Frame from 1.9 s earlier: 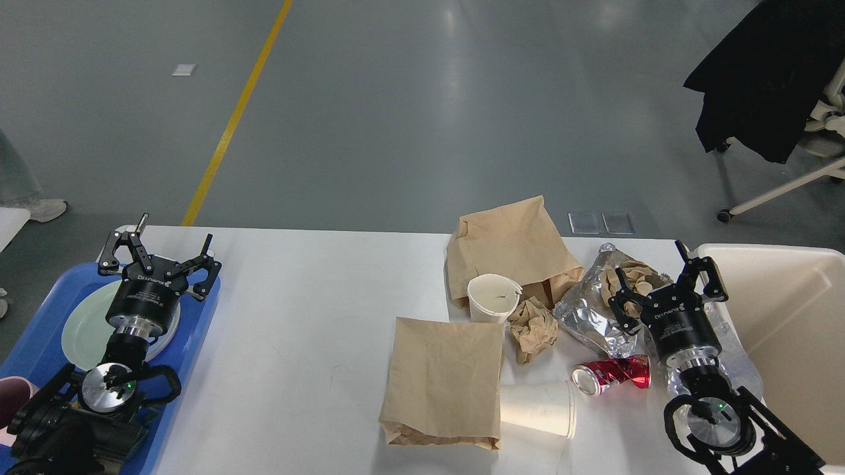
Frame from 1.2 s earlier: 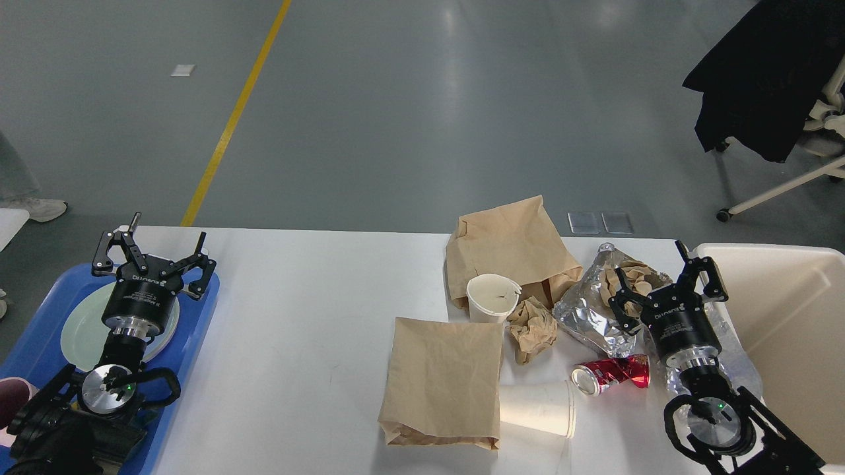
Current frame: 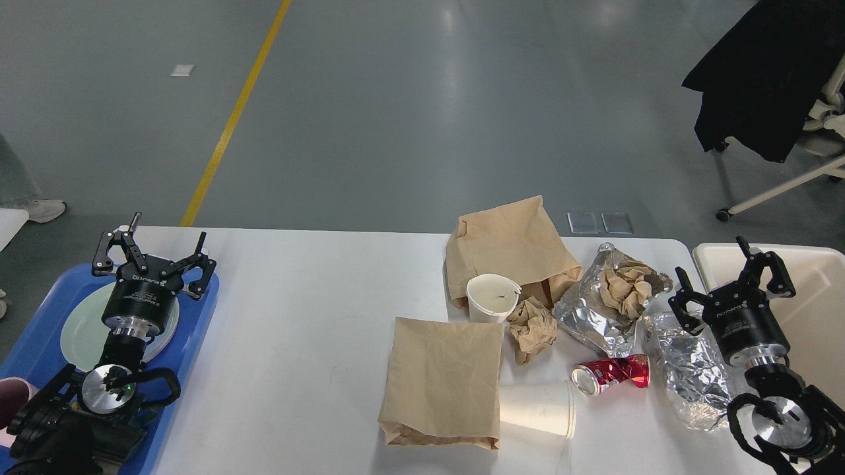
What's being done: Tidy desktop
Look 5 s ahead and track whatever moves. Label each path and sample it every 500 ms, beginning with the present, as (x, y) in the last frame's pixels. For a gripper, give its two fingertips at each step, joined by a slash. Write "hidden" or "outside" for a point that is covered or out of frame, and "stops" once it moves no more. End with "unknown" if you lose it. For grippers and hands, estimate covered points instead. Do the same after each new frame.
robot's right gripper: (731, 236)/(677, 264) (710, 244)/(660, 275) (711, 243)/(660, 273) (726, 225)/(674, 257) (721, 203)/(710, 253) (658, 215)/(707, 238) (657, 285)/(733, 273) (617, 306)/(692, 294) (488, 328)/(543, 326) (469, 370)/(517, 371) (443, 365)/(489, 370)

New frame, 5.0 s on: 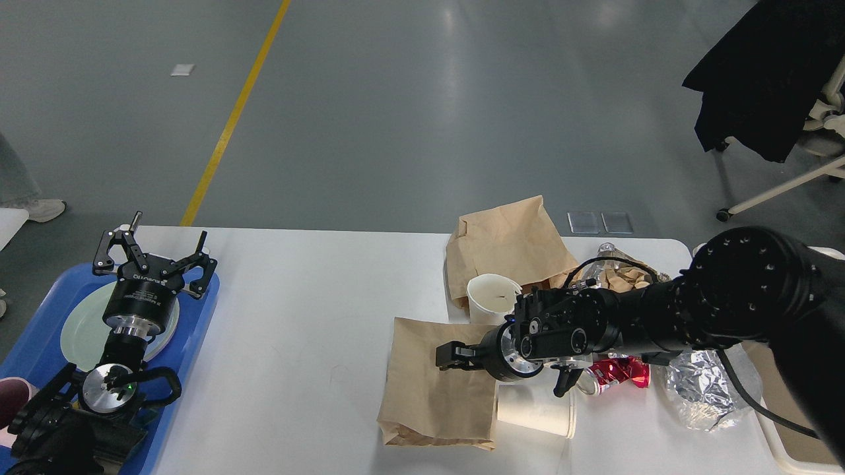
flat brown paper bag: (442, 383) (434, 390) (427, 393) (447, 381) (572, 342) (697, 302) (811, 308) (829, 362) (811, 400) (806, 402) (801, 400)
robot's right gripper: (442, 366)/(486, 371) (455, 386)/(455, 386) (455, 386)/(455, 386) (465, 368)/(465, 368) (565, 317)/(565, 317) (701, 288)/(701, 288) outside outside outside (832, 421)/(832, 421) (807, 389)/outside

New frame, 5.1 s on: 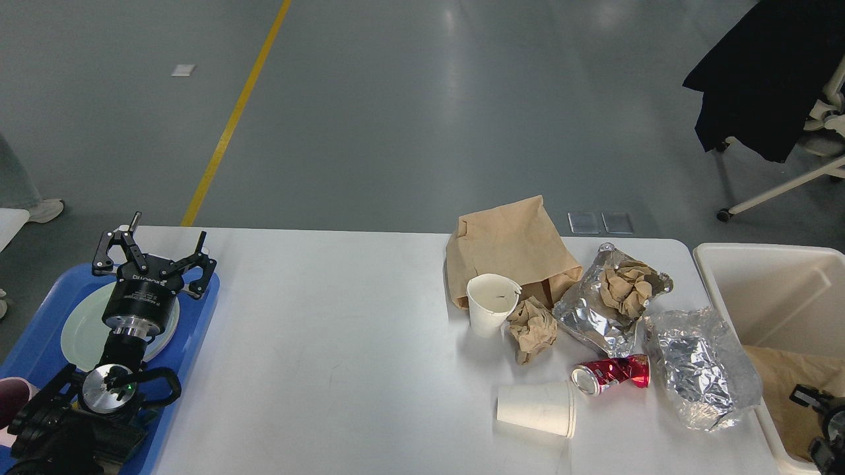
flat brown paper bag: (800, 400) (787, 383) stops
robot's right gripper: (807, 388)/outside (812, 387)/outside (835, 368)/outside (829, 293)/outside (695, 247)/(778, 239) (650, 292)/(733, 277) (665, 332)/(730, 316) (663, 392)/(715, 373) (649, 385)/(691, 374) (668, 381)/(670, 381) (673, 389)/(673, 389)

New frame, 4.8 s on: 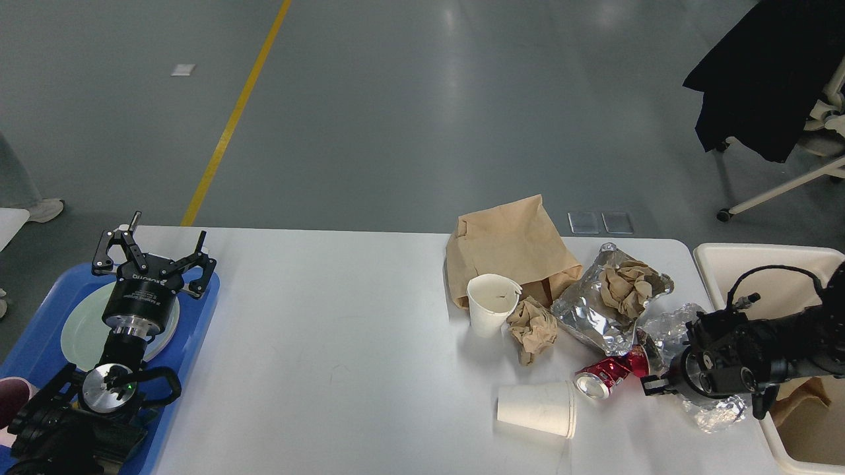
crinkled silver foil sheet: (696, 367) (713, 372) (777, 350) (819, 305) hidden (834, 356) (832, 363) (828, 373) (818, 402) (810, 424) (808, 427)
robot's right gripper: (669, 388)/(669, 388) (672, 391)/(672, 391) (734, 360)/(734, 360) (792, 319)/(792, 319) outside (826, 363)/(826, 363) (798, 380)/(798, 380) (799, 391)/(799, 391) (776, 372)/(838, 397) (779, 370)/(841, 395) (813, 348)/outside

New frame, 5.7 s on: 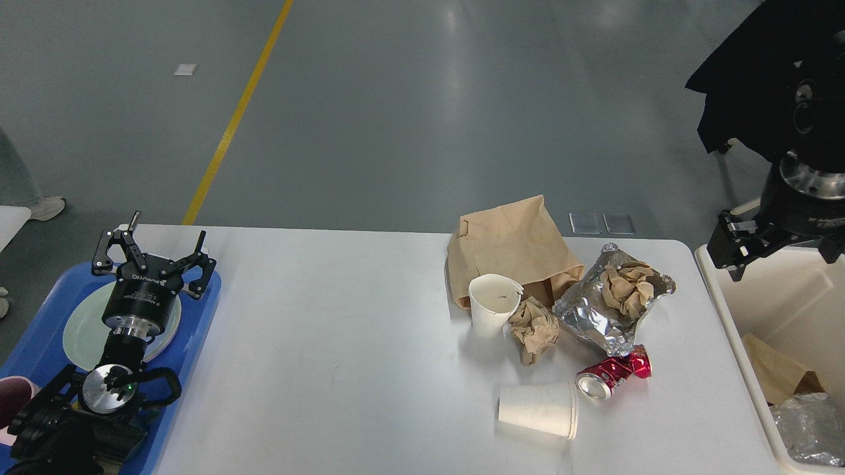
silver foil tray: (609, 300) (609, 300) (609, 300) (609, 300) (609, 300) (611, 301) (627, 305) (650, 295) (684, 273) (743, 266) (829, 274)
crumpled brown napkin: (629, 286) (629, 286) (629, 286) (629, 286) (629, 286) (630, 287) (639, 288) (659, 273) (691, 241) (751, 234) (837, 248)
crushed red can: (611, 372) (611, 372) (611, 372) (611, 372) (612, 372) (615, 375) (627, 383) stops
robot's right gripper: (734, 281)/(820, 262) (656, 290)/(740, 281) (636, 271)/(707, 270) (614, 310)/(667, 321) (611, 319)/(658, 330) (631, 331)/(643, 334) (648, 333)/(648, 333) (650, 331)/(650, 331) (708, 300)/(708, 300) (767, 308)/(767, 308) outside

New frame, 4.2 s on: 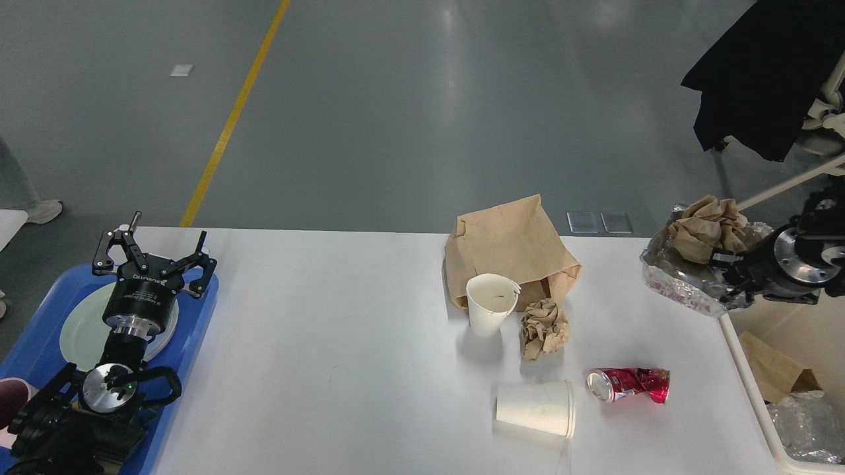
silver foil tray: (700, 263) (786, 270) (835, 314) (827, 371) (810, 392) (805, 403) (799, 410) stops
crumpled brown napkin: (708, 227) (794, 241) (840, 248) hidden (826, 367) (805, 382) (783, 383) (776, 377) stops
robot's right gripper: (749, 290)/(749, 290) (805, 304)/(805, 304) outside outside outside (837, 406)/outside outside (842, 381)/outside (816, 322)/outside (718, 288)/(800, 268) (645, 298)/(728, 289)

